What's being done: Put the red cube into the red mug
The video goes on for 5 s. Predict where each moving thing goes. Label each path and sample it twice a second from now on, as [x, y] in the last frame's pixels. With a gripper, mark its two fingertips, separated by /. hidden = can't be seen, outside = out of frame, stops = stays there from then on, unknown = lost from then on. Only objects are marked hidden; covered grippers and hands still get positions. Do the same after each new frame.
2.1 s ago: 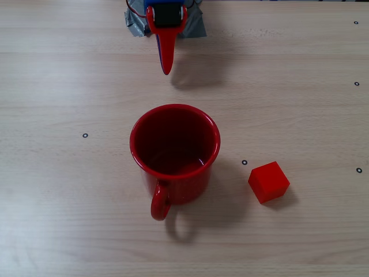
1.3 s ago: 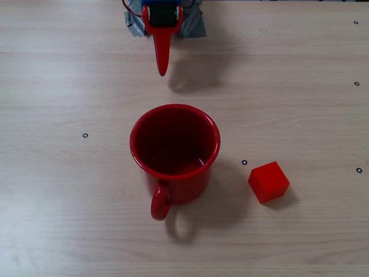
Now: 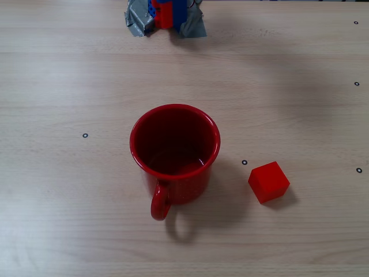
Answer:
red cube: [269, 182] [269, 182] [269, 182] [269, 182] [269, 182] [269, 182] [269, 182] [269, 182] [268, 182] [268, 181] [267, 170]
red and blue gripper: outside [252, 39]/[258, 37] [263, 105]/[269, 106] [271, 145]/[275, 147] [266, 151]/[282, 165] [260, 150]/[300, 191] [260, 158]/[296, 198] [259, 167]/[293, 205] [259, 172]/[284, 203] [258, 173]/[270, 192] [257, 162]/[270, 181]

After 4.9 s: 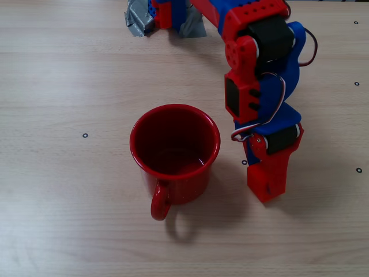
red cube: [266, 182] [270, 138] [249, 68] [226, 3] [193, 16] [185, 82] [180, 134] [181, 163] [172, 171] [168, 172] [168, 172]
red and blue gripper: [257, 173]/[269, 193] [258, 130]/[272, 148] [241, 63]/[252, 76] [222, 1]/[229, 7] [189, 9]/[193, 24] [179, 76]/[186, 92] [173, 119]/[183, 140] [173, 126]/[187, 160] [169, 122]/[180, 149] [165, 110]/[171, 123] [164, 95]/[169, 102]

